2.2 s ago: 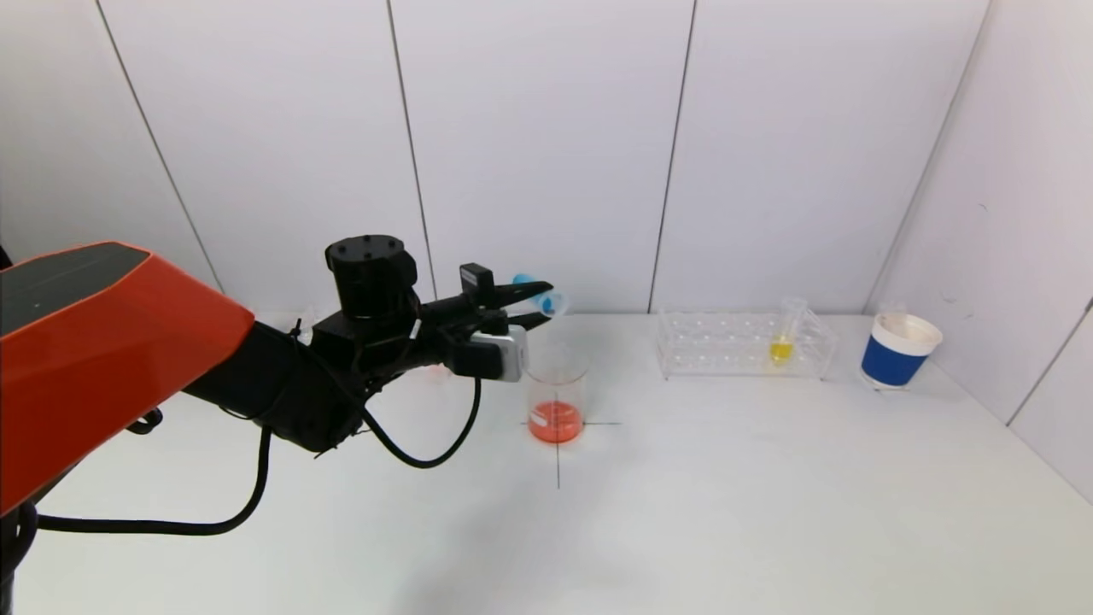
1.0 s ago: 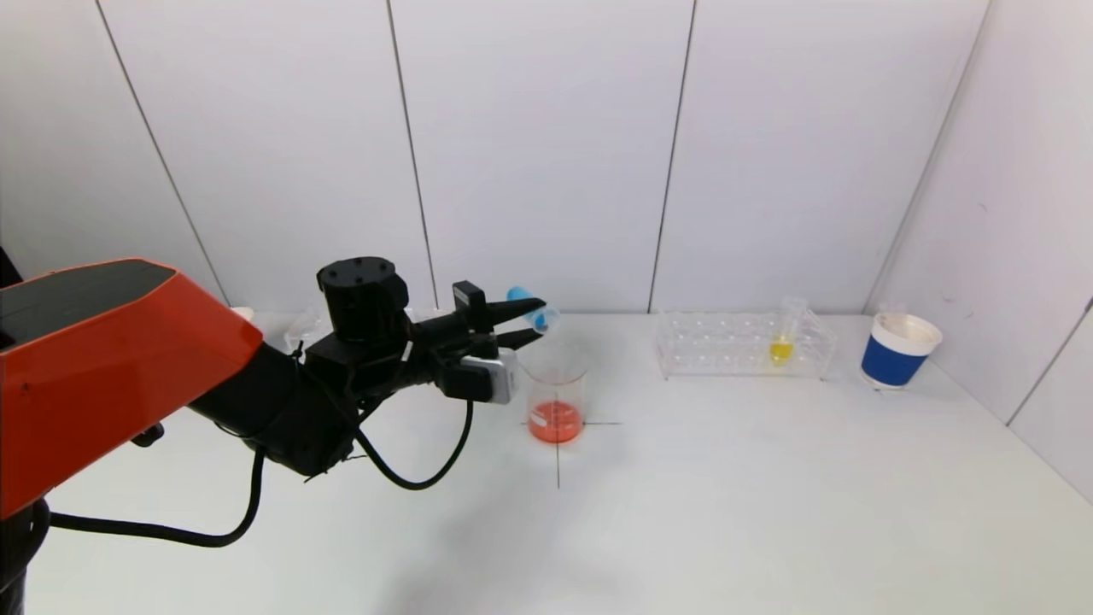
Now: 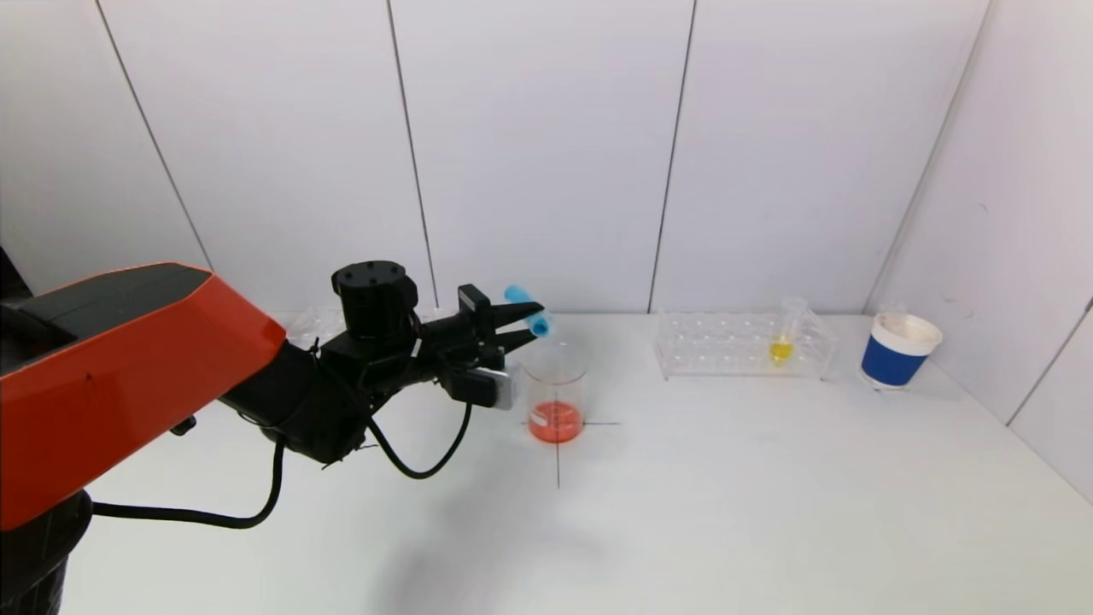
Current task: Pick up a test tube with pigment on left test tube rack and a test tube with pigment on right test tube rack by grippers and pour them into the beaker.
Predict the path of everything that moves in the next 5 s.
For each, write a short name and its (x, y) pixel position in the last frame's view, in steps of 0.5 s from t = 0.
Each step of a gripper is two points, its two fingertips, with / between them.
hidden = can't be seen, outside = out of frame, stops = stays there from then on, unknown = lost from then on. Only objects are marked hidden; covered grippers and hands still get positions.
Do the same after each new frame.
test tube with blue pigment: (529, 311) (530, 308) (531, 303) (533, 298) (533, 294) (534, 291) (536, 287) (537, 278) stops
robot's left gripper: (538, 303)/(539, 319) (536, 297)/(536, 312) (538, 291)/(537, 306) (540, 289)/(538, 303) (541, 286)/(538, 300) (545, 286)/(540, 300) (546, 282)/(542, 295) (551, 274)/(545, 287) (549, 269)/(543, 281) (544, 289)/(539, 303) (541, 266)/(540, 283)

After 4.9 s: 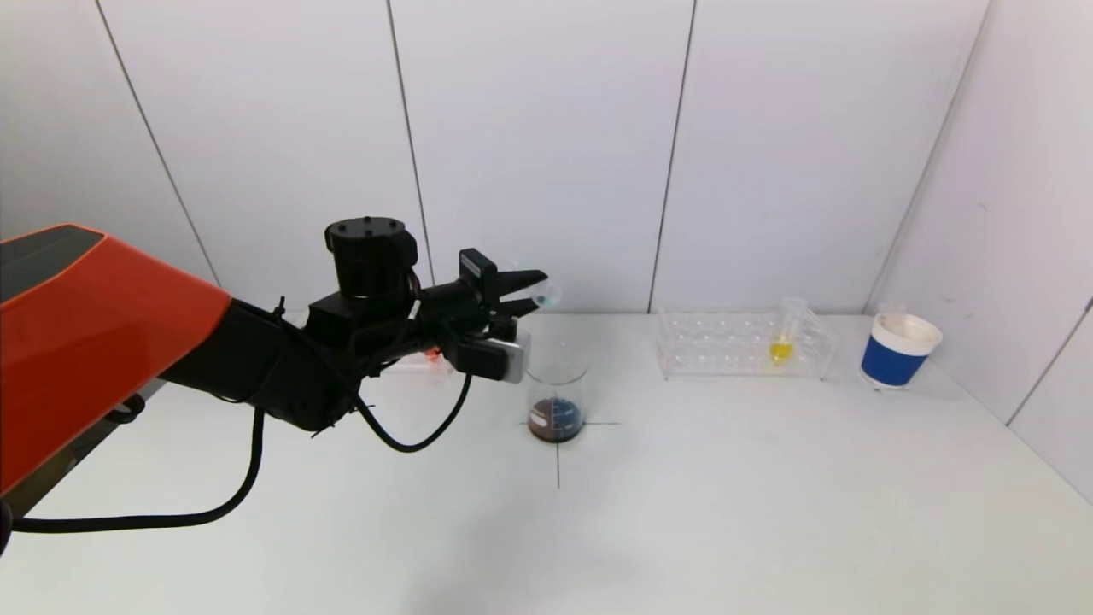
test tube with blue pigment: (535, 282) (512, 266) (489, 251) (465, 207) (408, 161) (325, 148) (244, 162) (213, 188) (195, 222) (201, 259) (209, 282)
robot's left gripper: (542, 272)/(540, 288) (531, 255)/(534, 272) (505, 226)/(514, 242) (474, 166)/(488, 178) (408, 119)/(426, 126) (316, 105)/(335, 109) (227, 124)/(247, 126) (193, 157)/(212, 158) (178, 191)/(196, 191) (189, 231)/(206, 231) (194, 253)/(211, 252)

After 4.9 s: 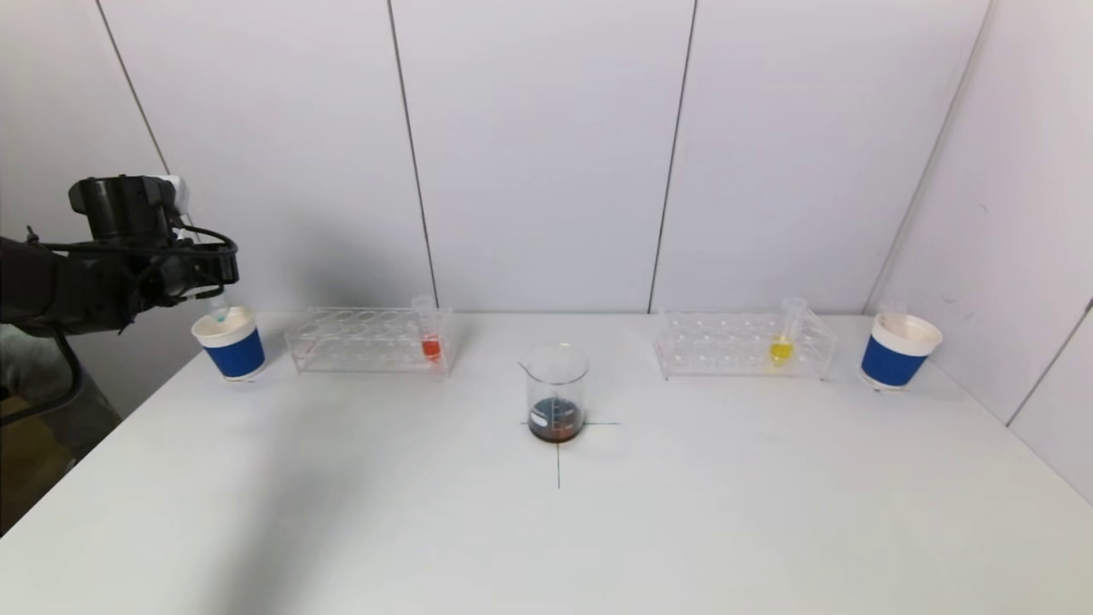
test tube with blue pigment: (208, 280) (210, 293) (212, 304) (214, 311) (215, 316) (215, 318) (216, 320) (217, 321) (217, 321) (220, 332) (222, 338)
robot's left gripper: (193, 251)/(211, 250) (196, 272)/(213, 270) (197, 276)/(214, 275) (198, 285)/(215, 283) (199, 287)/(216, 285) (198, 289)/(214, 287) (199, 291)/(215, 289) (201, 294)/(218, 292) (201, 294)/(217, 292) (188, 294)/(228, 289) (170, 296)/(245, 287)

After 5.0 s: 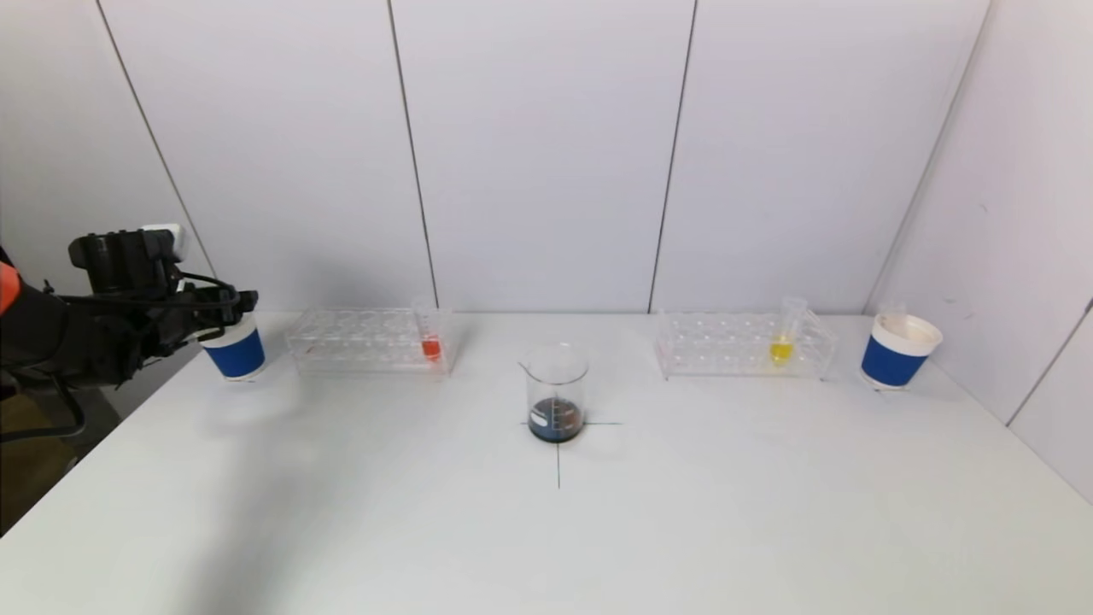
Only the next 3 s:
robot's left gripper: (170, 296)/(245, 287) (153, 272)/(233, 262) (91, 231)/(194, 222) outside/(83, 259) outside outside outside

